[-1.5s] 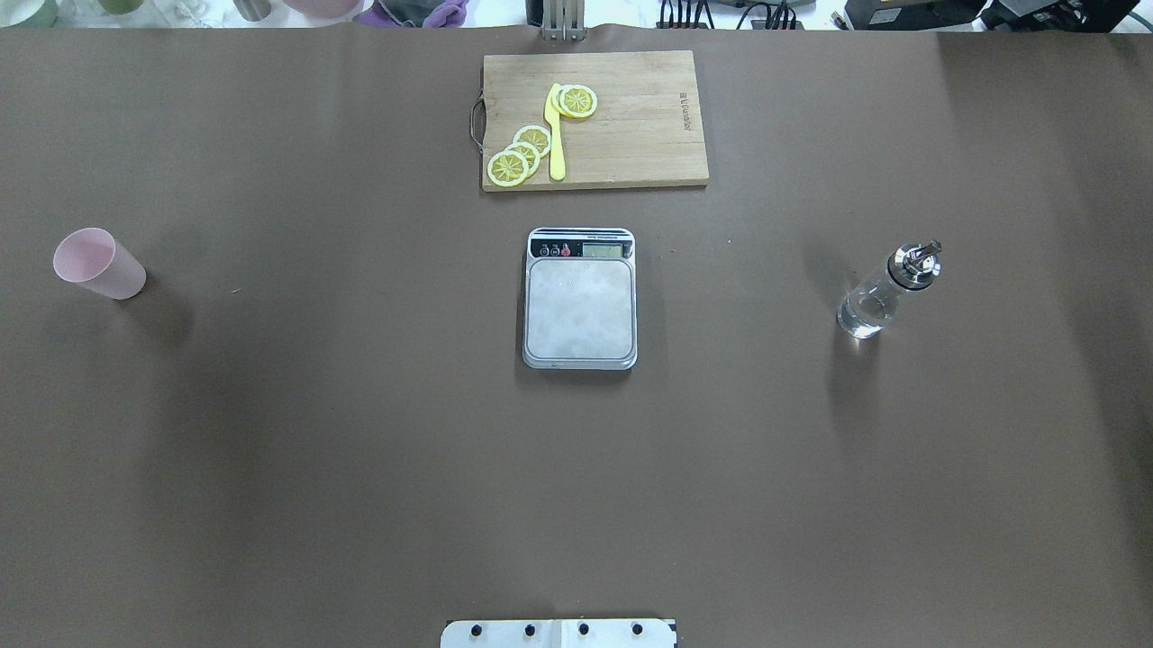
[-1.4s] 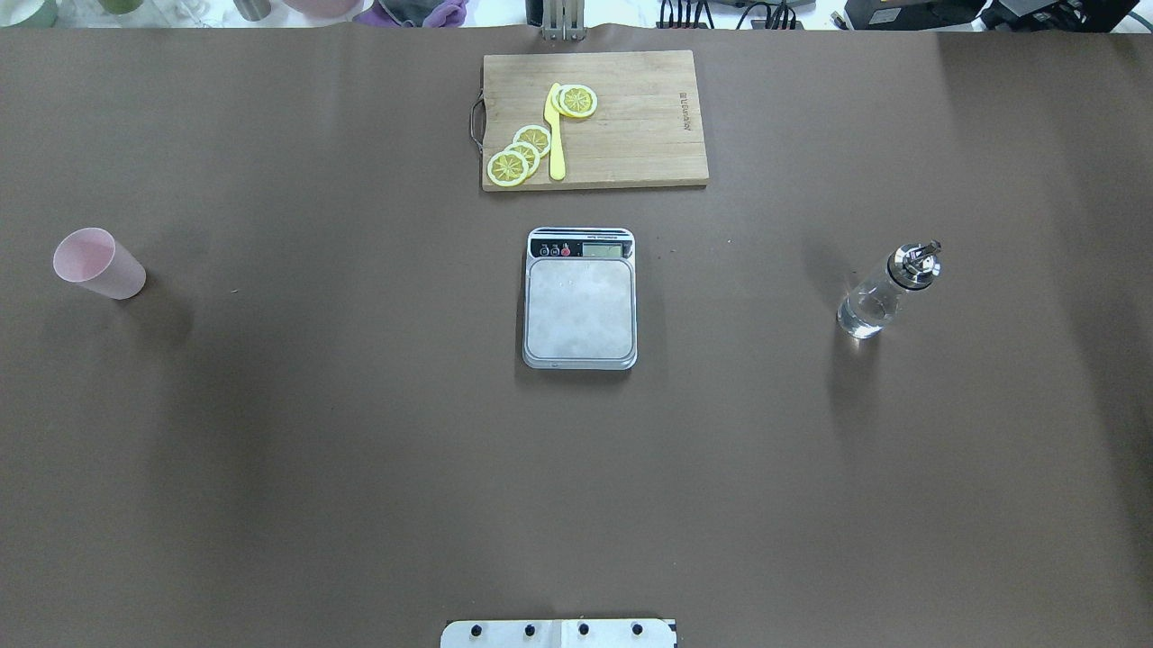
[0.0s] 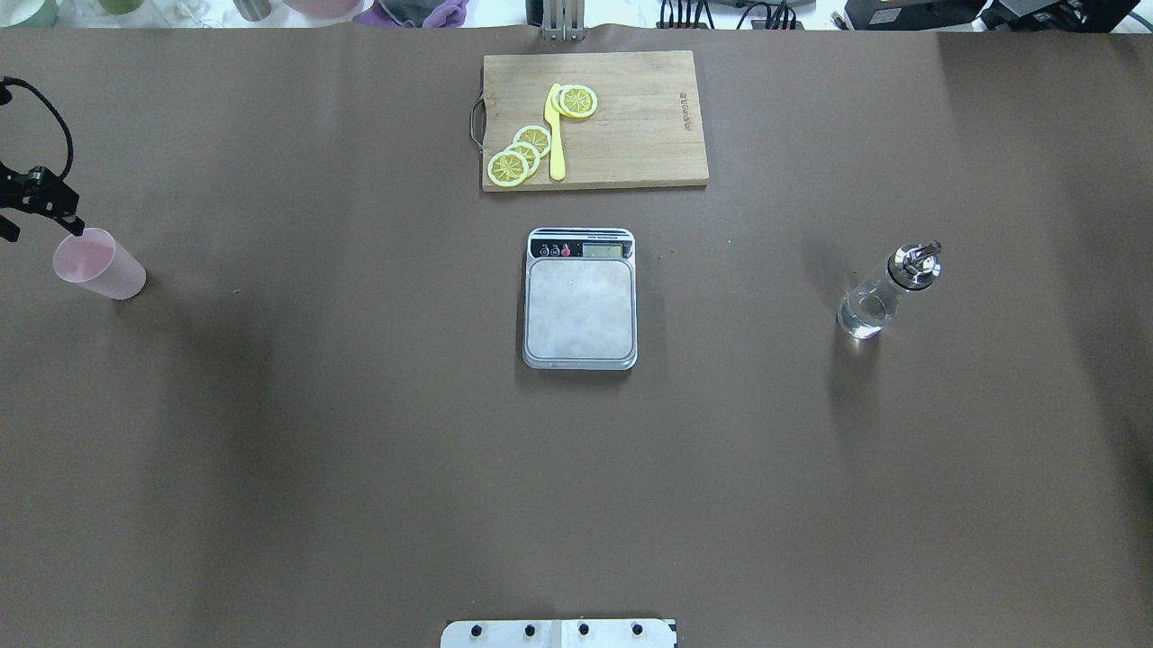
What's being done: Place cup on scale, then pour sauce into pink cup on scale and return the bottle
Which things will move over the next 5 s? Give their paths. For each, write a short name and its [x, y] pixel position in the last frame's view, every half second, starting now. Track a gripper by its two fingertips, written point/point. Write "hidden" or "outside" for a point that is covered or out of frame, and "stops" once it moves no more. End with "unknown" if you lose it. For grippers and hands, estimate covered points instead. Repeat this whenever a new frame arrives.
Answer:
pink plastic cup: [99, 265] [99, 265] [99, 265] [100, 265] [101, 266] [119, 248] [168, 227] [258, 208] [357, 202] [448, 224] [507, 240]
robot's left gripper: [18, 233]/[79, 228] [39, 248]/[96, 244] [41, 263]/[80, 260] [50, 264]/[77, 262] [65, 265]/[70, 265] [73, 257]/[75, 257] [110, 221]/[112, 220] [208, 200]/[210, 199] [323, 203]/[325, 203] [415, 229]/[417, 228] [491, 239]/[492, 238]
robot's right gripper: outside outside outside outside [1099, 260]/[1108, 211] [1007, 238]/[1025, 192] [942, 240]/[963, 197] [946, 264]/[963, 220] [952, 295]/[964, 251] [938, 311]/[947, 266] [929, 315]/[937, 271]

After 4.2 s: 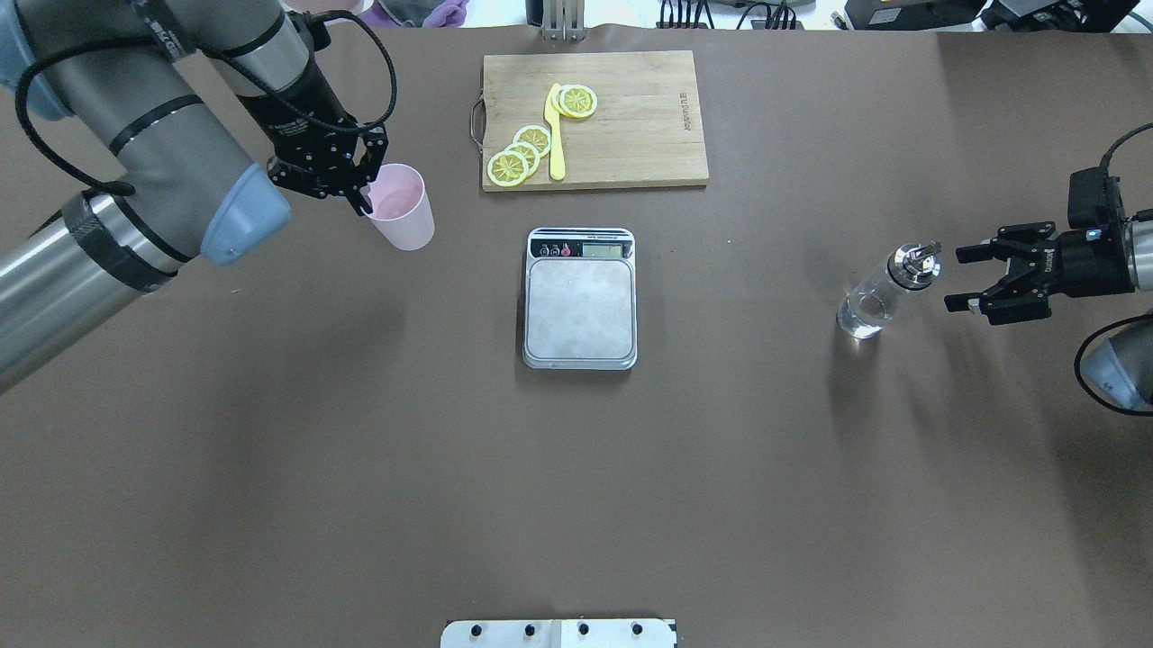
pink plastic cup: [400, 205] [479, 236] [523, 241] [562, 242] [592, 252] [603, 269] stops
robot's left gripper: [363, 209]/[365, 209] [448, 242]/[449, 242] [515, 233]/[517, 232] [550, 239]/[552, 239] [562, 260]/[563, 259] [573, 276]/[574, 275] [581, 279]/[582, 279] [576, 280]/[587, 275] [555, 272]/[604, 251] [520, 260]/[570, 237] [465, 250]/[518, 227]
robot's right gripper: [946, 303]/[957, 259] [934, 314]/[942, 269] [923, 316]/[932, 272] [907, 324]/[916, 282] [890, 331]/[901, 289] [873, 337]/[883, 294] [870, 336]/[880, 290] [869, 324]/[880, 271] [858, 315]/[870, 261] [855, 311]/[866, 262] [856, 309]/[866, 270]

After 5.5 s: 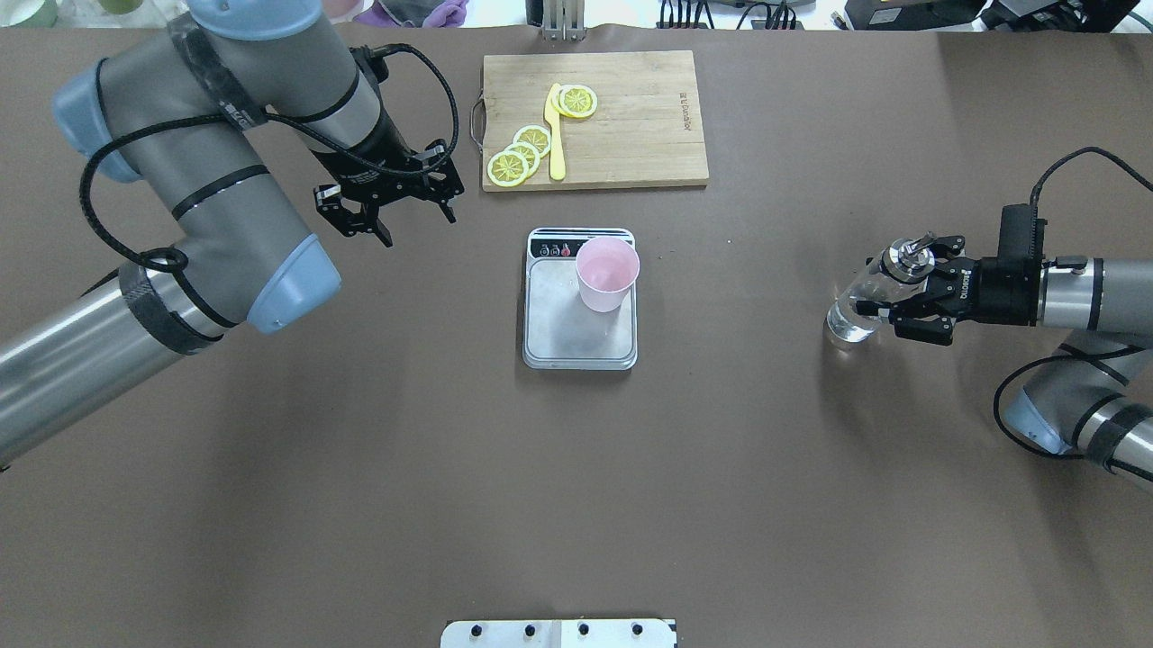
clear glass bottle with metal spout: [877, 292] [874, 256] [854, 215] [816, 195] [779, 200] [744, 215] [714, 229] [719, 235] [724, 240] [731, 247] [728, 252]
robot's left gripper: [395, 240]/[451, 220] [315, 221]/[382, 207] [216, 191]/[287, 186] [76, 176]/[147, 181] outside/[32, 212] outside outside stops
robot's right gripper: [857, 306]/[866, 268] [851, 265]/[862, 228] [823, 228]/[840, 192] [786, 210]/[808, 173] [747, 224]/[773, 187] [703, 231]/[732, 191] [685, 248]/[715, 207] [689, 254]/[720, 213] [698, 258]/[725, 214] [712, 271]/[735, 225] [705, 276]/[727, 228]

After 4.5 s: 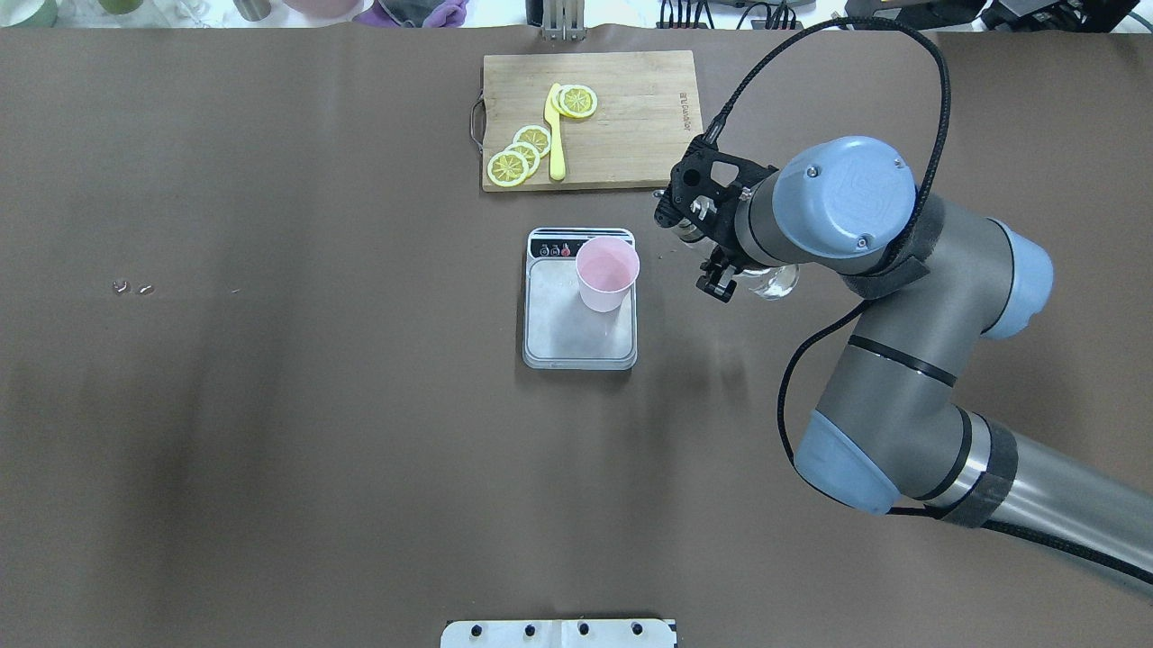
clear glass bottle with metal spout: [731, 247] [728, 251] [730, 265] [730, 270] hidden hidden hidden hidden hidden hidden hidden
robot's right gripper: [712, 271]/[735, 225] [706, 276]/[728, 228] [709, 291]/[731, 243] [730, 298]/[751, 250] [733, 289]/[754, 242] [727, 279]/[748, 233] [726, 283]/[746, 236] [723, 299]/[741, 251] [724, 306]/[740, 257] [730, 304]/[746, 255] [724, 296]/[739, 246]

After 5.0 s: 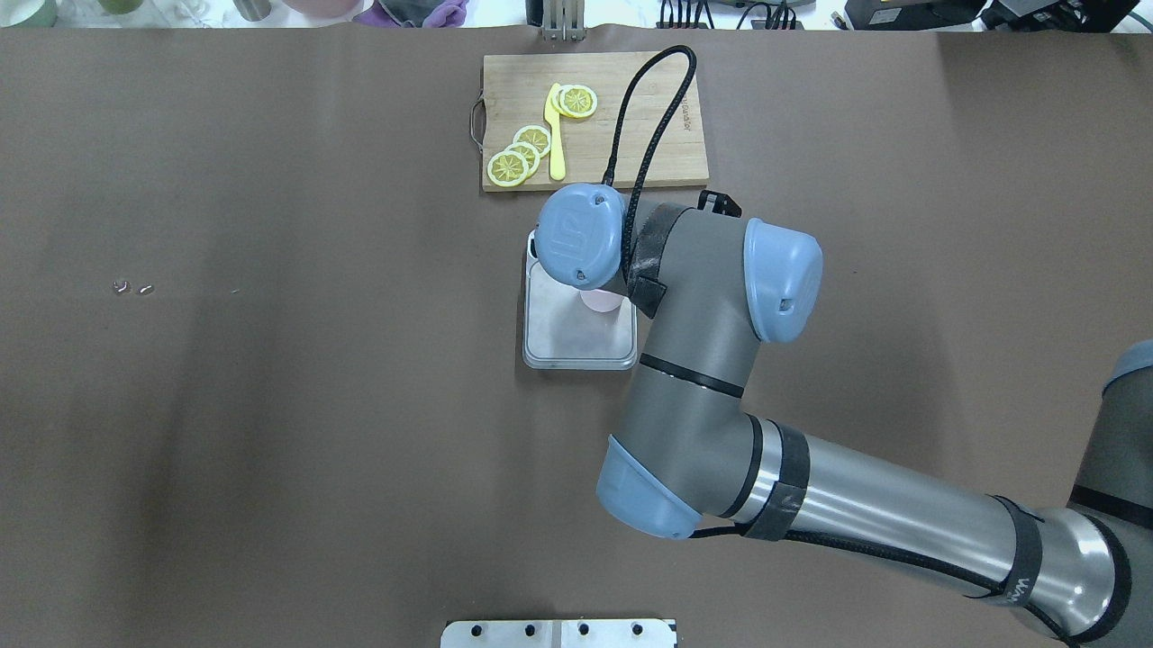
clear glass bottle with metal spout: hidden [724, 265] [728, 266] [733, 267] [737, 269] [736, 271] [735, 273] [731, 270] hidden [724, 214] [750, 176]
robot's right gripper: [723, 295]/[738, 246] [719, 293]/[734, 244] [723, 291]/[737, 241] [734, 293]/[748, 241] [741, 294]/[754, 243] [739, 300]/[751, 248] [739, 300]/[751, 249] [727, 294]/[740, 242] [723, 292]/[738, 240] [719, 260]/[740, 209] [719, 199]/[747, 149]

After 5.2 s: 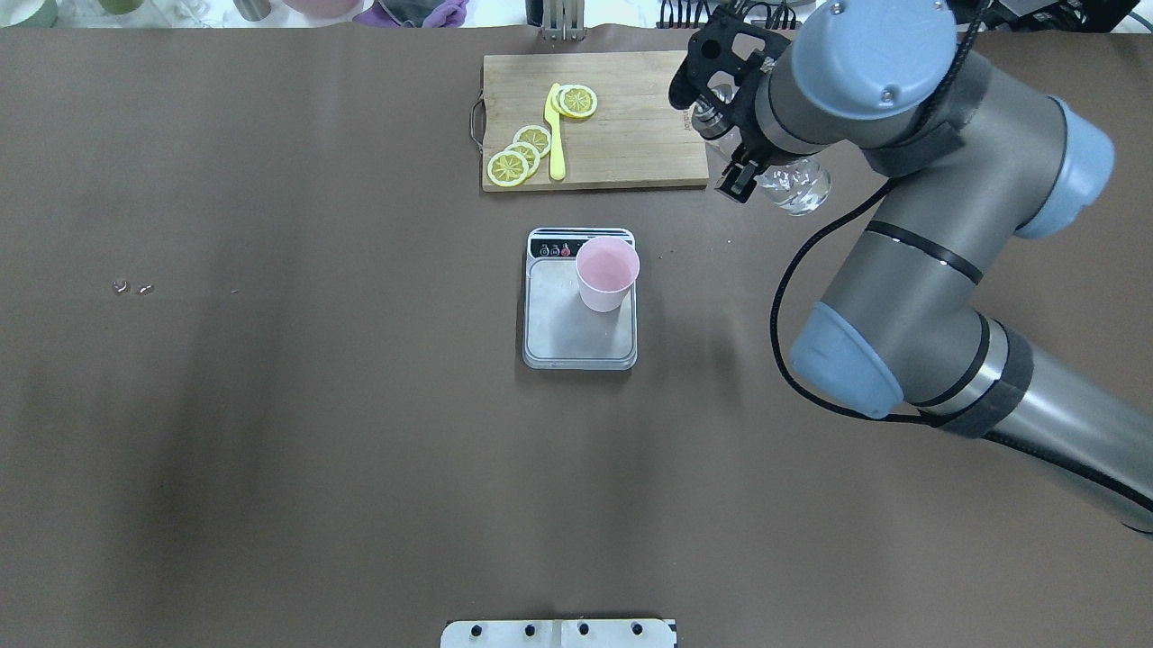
clear glass bottle with metal spout: [762, 158] [839, 142] [896, 165] [944, 176] [994, 195] [1035, 211] [1045, 213] [1043, 205] [1035, 196] [1033, 206] [1032, 211]
robot's right gripper: [731, 180]/[761, 131] [804, 165]/[836, 120] [859, 186]/[892, 146] [907, 196]/[936, 161] [964, 212]/[992, 179] [1003, 230]/[1030, 198] [1012, 229]/[1038, 196] [1011, 218]/[1037, 186] [1003, 206]/[1029, 175] [1000, 214]/[1024, 184] [1005, 231]/[1028, 201]

